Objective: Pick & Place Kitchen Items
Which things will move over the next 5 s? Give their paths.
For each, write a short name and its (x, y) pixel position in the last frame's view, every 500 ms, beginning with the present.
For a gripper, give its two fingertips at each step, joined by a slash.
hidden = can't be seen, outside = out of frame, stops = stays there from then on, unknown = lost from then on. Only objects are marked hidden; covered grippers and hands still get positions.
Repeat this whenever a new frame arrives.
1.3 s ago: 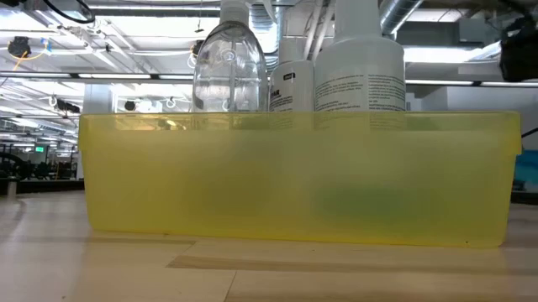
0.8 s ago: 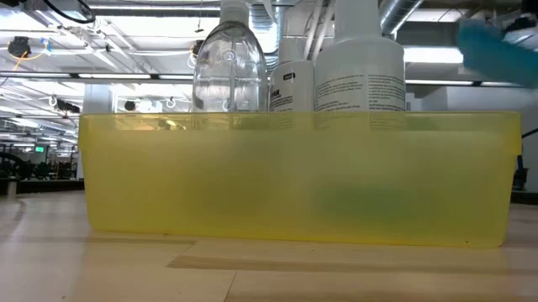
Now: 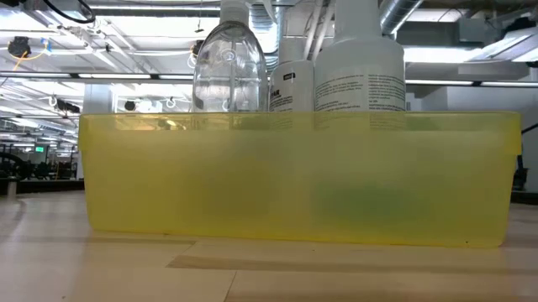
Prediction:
blue sponge: hidden hidden hidden hidden hidden (264, 10) (262, 11) (258, 13) (246, 21) (213, 49) (206, 59)
robot's left gripper: outside outside outside outside outside outside outside outside (234, 4)/(234, 4) (200, 38)/(200, 38) (199, 48)/(199, 47)

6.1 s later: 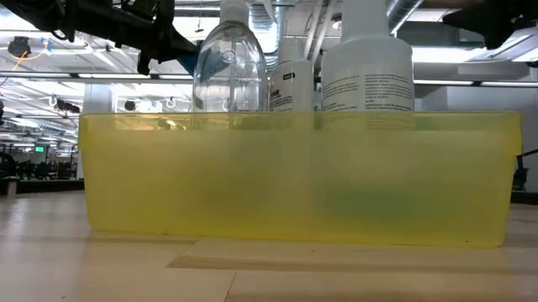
robot's left gripper: (198, 51)/(198, 51) (199, 51)/(199, 51) (199, 54)/(199, 53) (199, 55)/(199, 55) (200, 59)/(200, 59) (200, 59)/(200, 58) (199, 80)/(199, 79) (180, 116)/(180, 116) (183, 124)/(183, 124) (195, 132)/(195, 131) (200, 129)/(200, 129)
robot's right gripper: outside/(447, 21) outside/(428, 21) (427, 53)/(412, 70) (441, 67)/(423, 84) (454, 50)/(429, 68) (446, 53)/(425, 72) stops

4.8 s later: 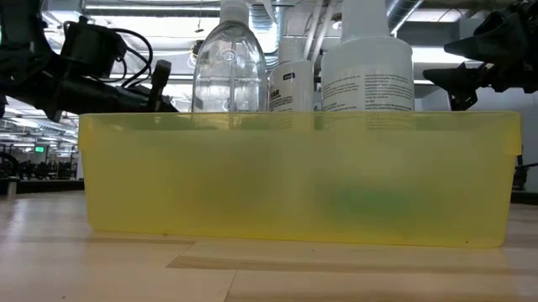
robot's left gripper: (201, 129)/(201, 128) (207, 126)/(207, 126) (207, 133)/(207, 133) (212, 132)/(212, 131) (216, 144)/(217, 144) (217, 147)/(218, 145) (213, 152)/(218, 144) (212, 149)/(221, 133) (199, 128)/(211, 111) (189, 108)/(198, 95) (180, 104)/(181, 100)

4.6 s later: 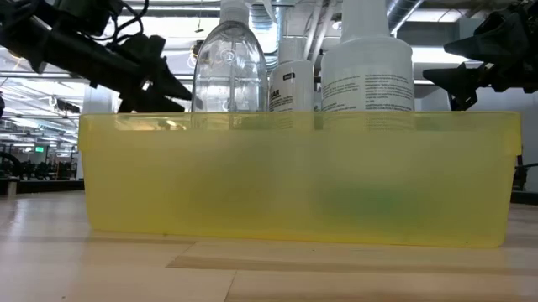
robot's left gripper: (186, 107)/(195, 96) (175, 100)/(175, 98) (160, 72)/(160, 72) (144, 59)/(144, 59) (136, 64)/(136, 64) stops

